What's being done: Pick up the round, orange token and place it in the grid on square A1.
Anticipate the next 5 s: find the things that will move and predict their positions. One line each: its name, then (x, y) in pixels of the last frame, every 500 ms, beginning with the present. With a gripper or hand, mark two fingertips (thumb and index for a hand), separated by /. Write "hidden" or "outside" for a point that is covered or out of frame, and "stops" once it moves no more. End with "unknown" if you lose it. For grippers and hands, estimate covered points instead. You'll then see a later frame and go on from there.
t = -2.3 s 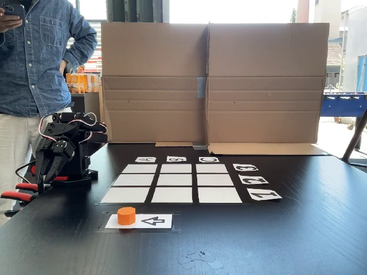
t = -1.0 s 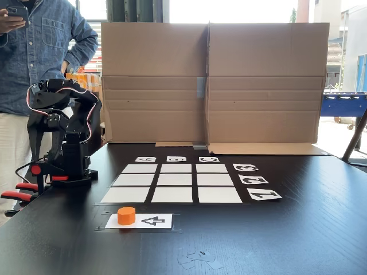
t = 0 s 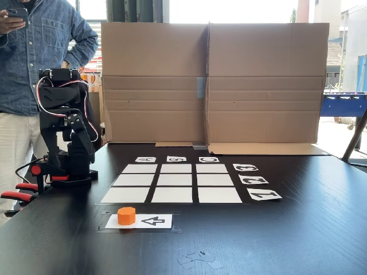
orange token: (126, 216) (126, 216) (126, 216) (126, 216) (126, 216) (125, 216) (124, 205) (123, 192) (122, 179) (120, 168) (118, 169)
black robot gripper: (57, 167)/(92, 163) (70, 181)/(105, 175) (95, 197)/(126, 191) (113, 209)/(143, 201) (114, 215)/(141, 208) (115, 221)/(138, 216) (114, 211)/(137, 206) (113, 198)/(136, 193) (113, 185)/(133, 181) (112, 172)/(131, 169) (110, 173)/(128, 170)

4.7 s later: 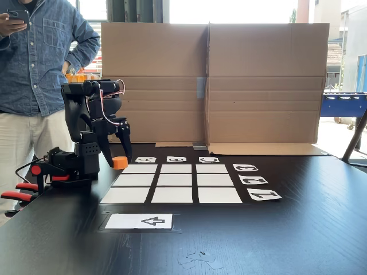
orange token: (120, 163) (118, 172) (120, 180) (123, 188) stops
black robot gripper: (112, 167)/(130, 164) (110, 178)/(127, 174) (111, 186)/(129, 181) (116, 194)/(132, 189) (118, 195)/(134, 190) (116, 197)/(139, 188) (117, 190)/(146, 178) (94, 169)/(128, 159) (63, 154)/(93, 146) (47, 156)/(69, 151) (44, 167)/(59, 166)

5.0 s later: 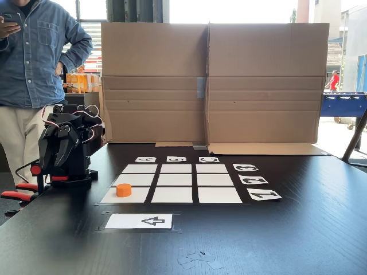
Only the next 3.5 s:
black robot gripper: (44, 167)/(59, 166) (40, 176)/(48, 174) (39, 181)/(43, 180) (42, 184)/(46, 183) (44, 186)/(48, 186) stops
human hand on the left: (2, 17)/(18, 23) (7, 15)/(21, 22) (9, 15)/(22, 21) (7, 16)/(21, 23) (6, 18)/(19, 24) (9, 18)/(22, 25) stops

